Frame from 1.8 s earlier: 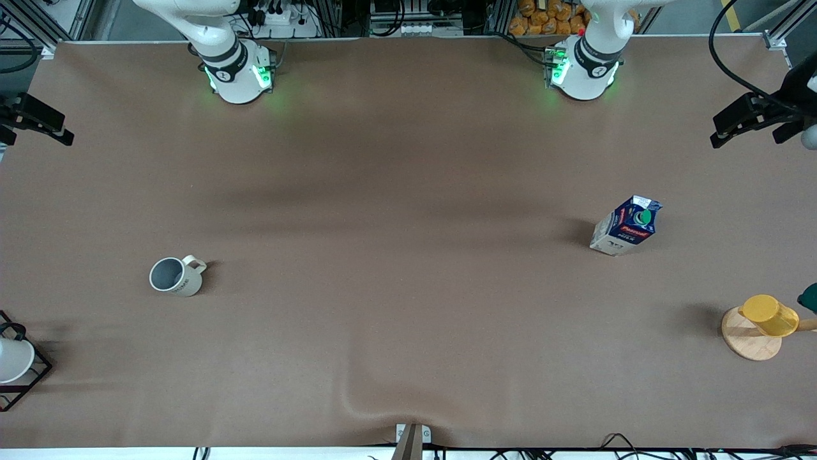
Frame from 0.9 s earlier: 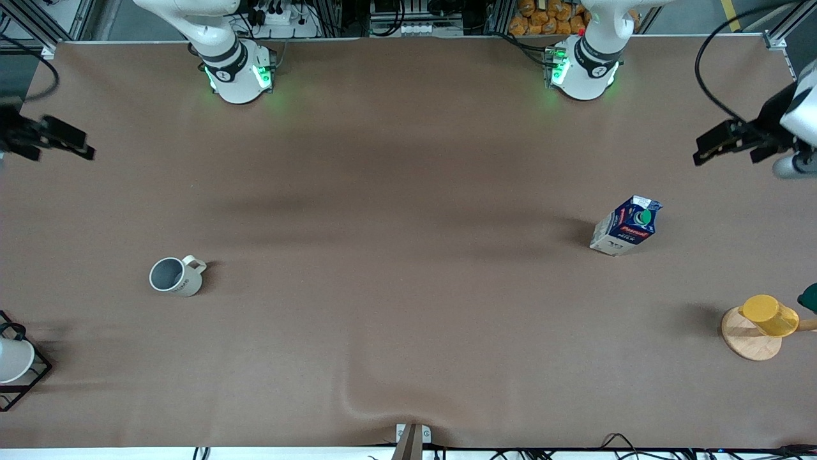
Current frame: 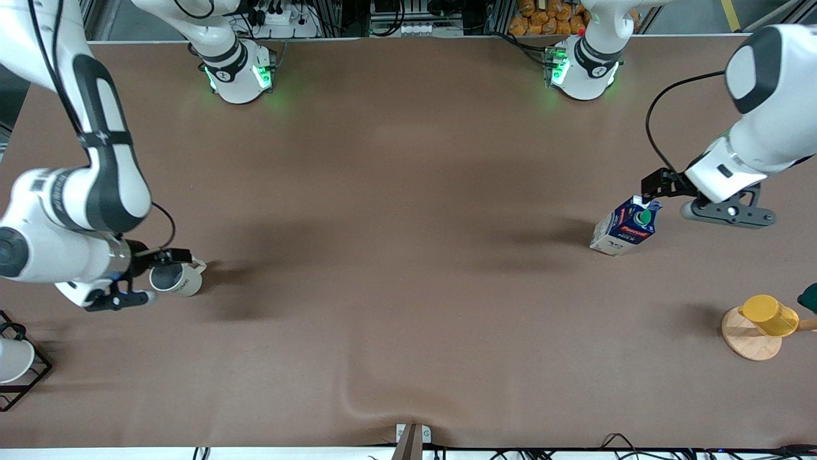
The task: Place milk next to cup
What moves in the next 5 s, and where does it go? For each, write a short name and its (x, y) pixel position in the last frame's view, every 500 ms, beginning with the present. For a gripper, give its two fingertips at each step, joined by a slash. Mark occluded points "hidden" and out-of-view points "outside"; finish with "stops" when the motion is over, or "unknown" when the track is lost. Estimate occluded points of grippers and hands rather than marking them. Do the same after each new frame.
grey mug: (177, 276) (177, 276) (177, 276) (177, 276) (177, 276) (188, 275) (208, 273) (229, 271) (292, 252) (355, 233) (384, 225)
robot's left gripper: (646, 201)/(691, 208) (643, 205)/(683, 218) (634, 208)/(673, 221) (629, 209)/(666, 222) (625, 210)/(662, 223) (619, 214)/(648, 222) (623, 216)/(642, 222) (640, 222)/(659, 227) (641, 221)/(662, 223) (644, 219)/(666, 220) (617, 216)/(639, 215)
robot's right gripper: (151, 264)/(187, 258) (181, 272)/(215, 266) (176, 273)/(210, 267) (174, 266)/(207, 262) (186, 265)/(202, 262) (187, 265)/(199, 263) (186, 270)/(199, 268) (225, 275)/(238, 275) (306, 255)/(318, 259) (366, 237)/(377, 243) (401, 228)/(412, 234)

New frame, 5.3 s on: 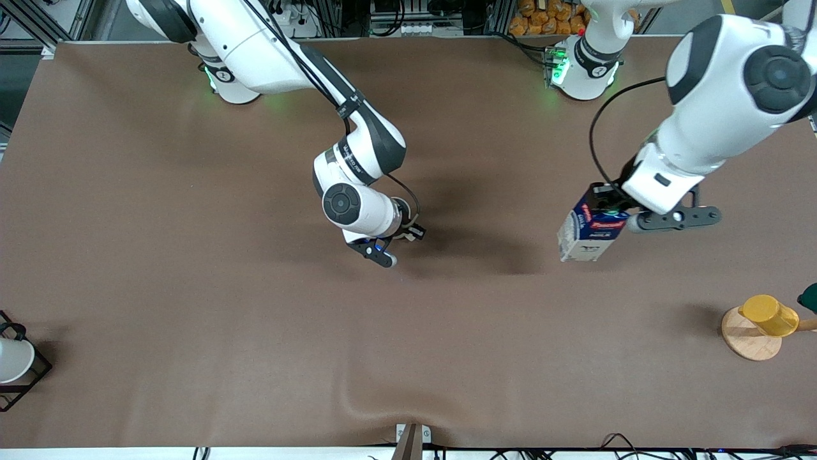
blue and white milk carton: (594, 225) (539, 217) (503, 208) (469, 197) (429, 183) (405, 176) (396, 174) stops
robot's left gripper: (593, 212)/(614, 210) (537, 205)/(557, 202) (497, 195)/(517, 192) (463, 183)/(483, 181) (417, 169)/(435, 167) (392, 165)/(409, 163) (381, 165)/(399, 163) (380, 168)/(399, 166) (371, 170)/(407, 167) (368, 173)/(408, 168) (447, 180)/(493, 171)
robot's right gripper: (407, 223)/(417, 229) (403, 223)/(415, 229) (368, 220)/(399, 235) (249, 251)/(283, 257) (193, 231)/(231, 231) (129, 200)/(174, 195) (57, 189)/(105, 183) (51, 173)/(100, 172) (42, 171)/(92, 170) (40, 162)/(91, 166) (35, 163)/(87, 167)

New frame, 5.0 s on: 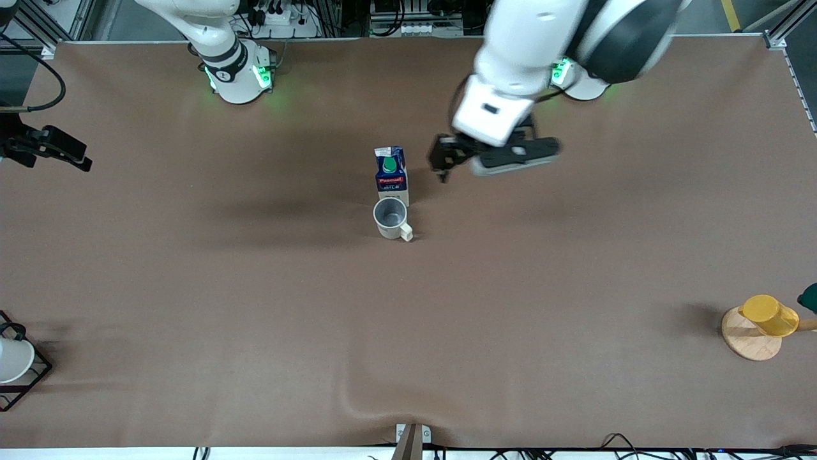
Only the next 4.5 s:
robot's left gripper: (444, 180)/(489, 170) (541, 190)/(588, 177) (612, 179)/(662, 167) (710, 154)/(768, 148) (753, 135)/(816, 131) (760, 124)/outside (768, 117)/outside (751, 131)/(813, 126) (730, 154)/(787, 152) (707, 178)/(760, 173)
robot's right gripper: (36, 163)/(88, 167) (32, 169)/(84, 173) (33, 169)/(85, 173) (31, 161)/(82, 166) (39, 160)/(89, 163) (48, 160)/(99, 162) (55, 160)/(106, 162) (48, 160)/(98, 162) (52, 162)/(101, 164) (54, 164)/(103, 167)

